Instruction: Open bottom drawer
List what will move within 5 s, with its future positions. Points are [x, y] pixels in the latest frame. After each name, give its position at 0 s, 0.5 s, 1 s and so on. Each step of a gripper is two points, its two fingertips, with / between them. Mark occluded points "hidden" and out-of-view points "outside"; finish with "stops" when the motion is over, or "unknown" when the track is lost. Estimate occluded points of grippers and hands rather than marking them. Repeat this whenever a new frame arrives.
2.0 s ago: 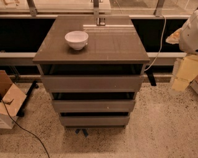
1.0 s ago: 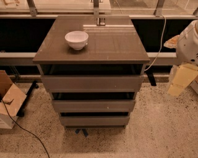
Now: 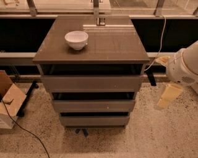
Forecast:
robot gripper: [156, 60]/[156, 108] [151, 66]/[151, 109] [150, 68]/[150, 110] [146, 72]/[145, 113] [139, 77]/[137, 116] [134, 81]/[132, 118] [131, 85]/[128, 119] [129, 88]/[126, 121] [128, 90]/[125, 122] [127, 92]/[123, 123] [126, 96]/[121, 126]

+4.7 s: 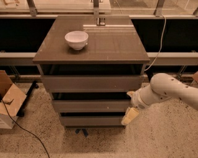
robot gripper: [127, 93]/[123, 124] [125, 97]/[120, 127] [123, 101]/[117, 129] [120, 104]/[114, 131] [118, 107]/[112, 132] [116, 110]/[110, 134] [116, 112]/[110, 135] [116, 114]/[109, 136] [115, 115]/[108, 136] [114, 115]/[107, 136] [113, 115]/[106, 135]

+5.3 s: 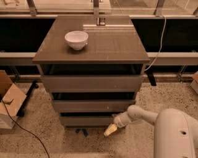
grey bottom drawer: [94, 119] [94, 119] [94, 119] [94, 120] [94, 121] [94, 123] [94, 124] [94, 126] [94, 127] [94, 128] [94, 129]
robot gripper: [112, 115]/[105, 135] [112, 114]/[105, 133] [112, 114]/[105, 131] [111, 114]/[105, 130] [109, 118]/[106, 127] [107, 121]/[107, 125] [107, 123]/[106, 127] [110, 122]/[105, 134] [111, 124]/[105, 139] [111, 128]/[106, 141] [111, 132]/[108, 143]

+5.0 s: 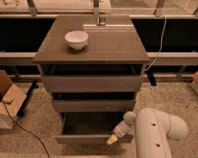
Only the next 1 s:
grey bottom drawer: [94, 129] [94, 131] [94, 134]
robot gripper: [111, 132]/[108, 143] [111, 137]/[109, 147] [111, 142]/[110, 150]

